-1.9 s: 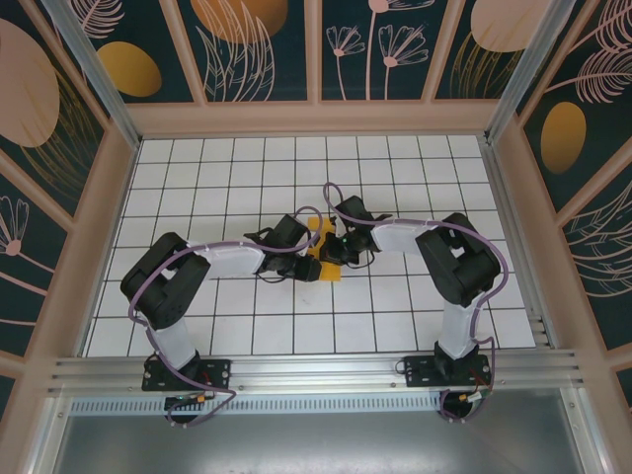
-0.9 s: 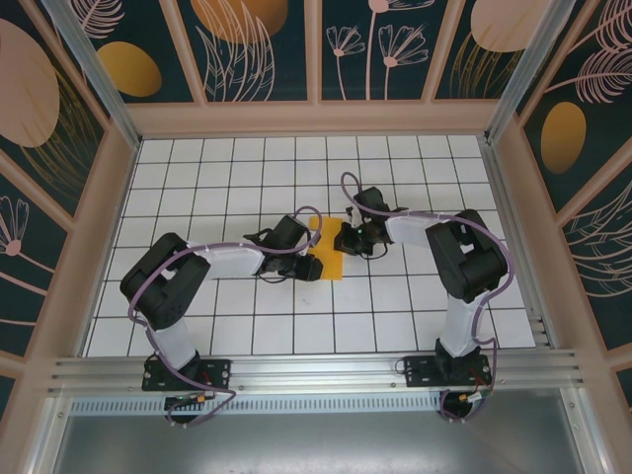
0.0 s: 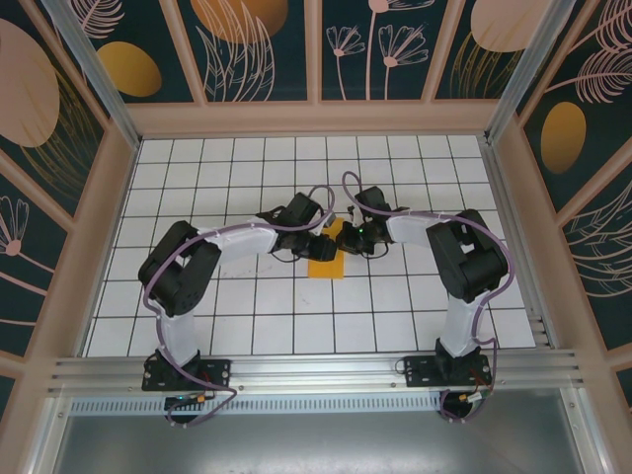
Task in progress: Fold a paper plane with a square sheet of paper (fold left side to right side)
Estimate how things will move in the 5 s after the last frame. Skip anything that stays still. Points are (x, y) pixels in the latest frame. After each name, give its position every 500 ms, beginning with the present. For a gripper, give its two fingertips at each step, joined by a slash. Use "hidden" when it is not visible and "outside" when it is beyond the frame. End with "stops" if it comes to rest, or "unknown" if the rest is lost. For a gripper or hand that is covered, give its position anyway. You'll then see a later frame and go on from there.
robot's left gripper: (328, 254)/(334, 255) (326, 263)/(331, 264) (322, 267)/(327, 268) (315, 274)/(320, 275) (309, 278)/(314, 279) (296, 272)/(304, 273) (288, 248)/(302, 248) (306, 244)/(317, 244) (314, 247)/(318, 246) (314, 242)/(314, 242) (312, 242)/(313, 242)
robot's right gripper: (338, 248)/(338, 249) (338, 248)/(338, 249) (338, 248)/(338, 249) (337, 249)/(338, 249) (337, 249)/(338, 249) (337, 247)/(339, 247) (338, 216)/(348, 218) (357, 224)/(373, 230) (355, 222)/(372, 229) (340, 236)/(354, 244) (326, 239)/(338, 249)

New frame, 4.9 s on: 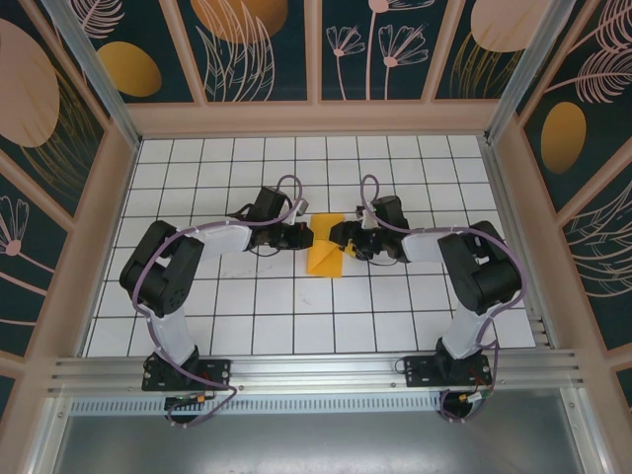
orange paper sheet: (326, 245) (325, 244) (323, 244) (327, 210) (332, 172) (325, 155) (323, 157) (319, 160) (306, 173) (300, 216) (308, 237)
robot's left gripper: (312, 242)/(313, 242) (309, 242)/(313, 242) (298, 242)/(310, 242) (270, 221)/(298, 219) (283, 188)/(302, 183) (306, 179)/(313, 176) (311, 181)/(313, 180) (312, 184)/(312, 183) (303, 202)/(304, 202) (288, 232)/(289, 233) (306, 251)/(313, 255)
robot's right gripper: (328, 239)/(340, 248) (325, 237)/(332, 244) (326, 236)/(328, 237) (336, 217)/(336, 217) (349, 163)/(349, 164) (337, 153)/(337, 153) (335, 152)/(335, 152) (339, 155)/(341, 158) (392, 174)/(409, 183) (421, 211)/(445, 224) (422, 216)/(446, 229)

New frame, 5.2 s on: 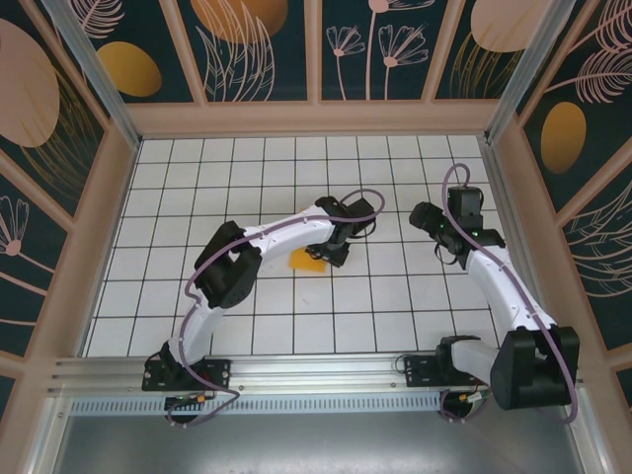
robot's left gripper: (316, 253)/(330, 260) (308, 216)/(330, 218) (267, 227)/(287, 221) (277, 232)/(293, 225) (285, 243)/(298, 237) (295, 247)/(306, 243) (300, 242)/(307, 239) (306, 241)/(306, 240) stops
robot's right gripper: (419, 215)/(442, 228) (366, 216)/(382, 225) (313, 219)/(329, 225) (311, 222)/(328, 226) (313, 221)/(328, 224) (314, 221)/(328, 224) (314, 222)/(328, 224) (319, 220)/(337, 222) (312, 267)/(333, 257) (298, 281)/(319, 260) (298, 272)/(311, 257)

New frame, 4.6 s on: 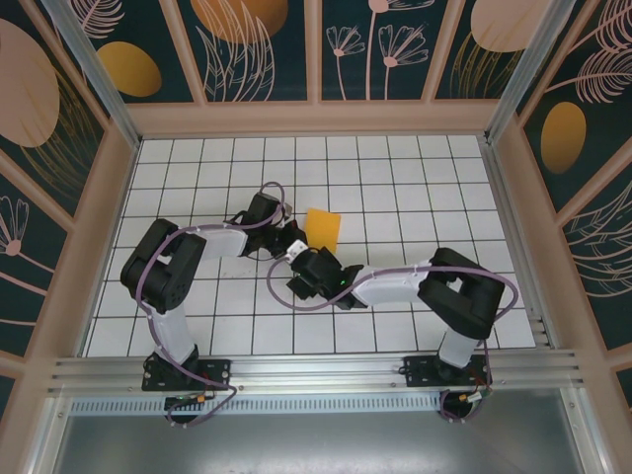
robot's left gripper: (307, 245)/(307, 244) (307, 245)/(307, 244) (303, 246)/(310, 242) (285, 230)/(295, 224) (315, 218)/(322, 214) (317, 226)/(324, 223) stops
robot's right gripper: (296, 278)/(317, 257) (299, 270)/(310, 258) (306, 261)/(307, 260) (310, 262)/(310, 261) (310, 262)/(310, 262) (310, 262)/(310, 261) (319, 251)/(319, 251) (322, 252)/(322, 251) (326, 252)/(326, 252) stops

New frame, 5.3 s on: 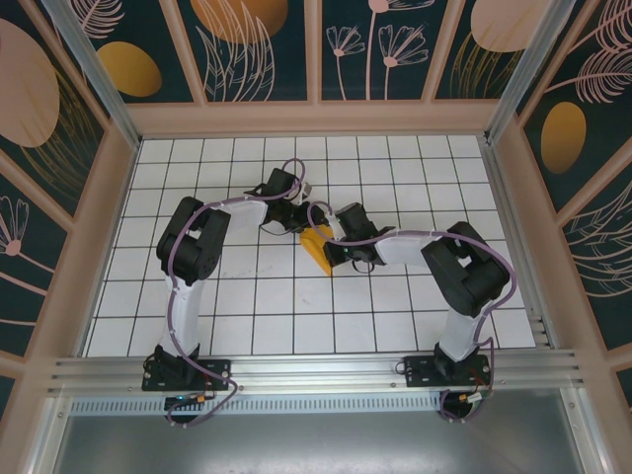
robot's left gripper: (317, 227)/(324, 224) (317, 227)/(325, 223) (307, 207)/(316, 203) (299, 231)/(305, 228) (315, 241)/(320, 238) (312, 245)/(317, 242) stops
robot's right gripper: (327, 252)/(328, 252) (328, 252)/(328, 252) (328, 252)/(328, 252) (328, 252)/(328, 252) (328, 252)/(328, 252) (328, 253)/(328, 252) (328, 252)/(328, 252) (327, 238)/(333, 236) (315, 251)/(320, 250) (315, 263)/(320, 263) (318, 265)/(323, 264)

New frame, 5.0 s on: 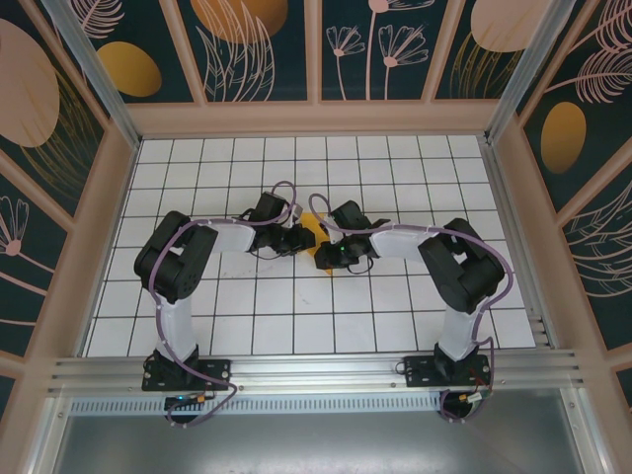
robot's left gripper: (310, 248)/(315, 246) (310, 248)/(315, 246) (310, 248)/(315, 246) (310, 248)/(315, 246) (310, 248)/(315, 246) (310, 248)/(315, 246) (310, 248)/(315, 246) (310, 248)/(315, 246) (310, 248)/(315, 246) (306, 247)/(311, 245) (290, 230)/(295, 228)
robot's right gripper: (318, 265)/(323, 264) (317, 267)/(322, 266) (318, 268)/(322, 267) (318, 271)/(322, 271) (318, 269)/(324, 268) (315, 271)/(322, 271) (316, 275)/(322, 275) (316, 278)/(323, 278) (320, 283)/(326, 282) stops

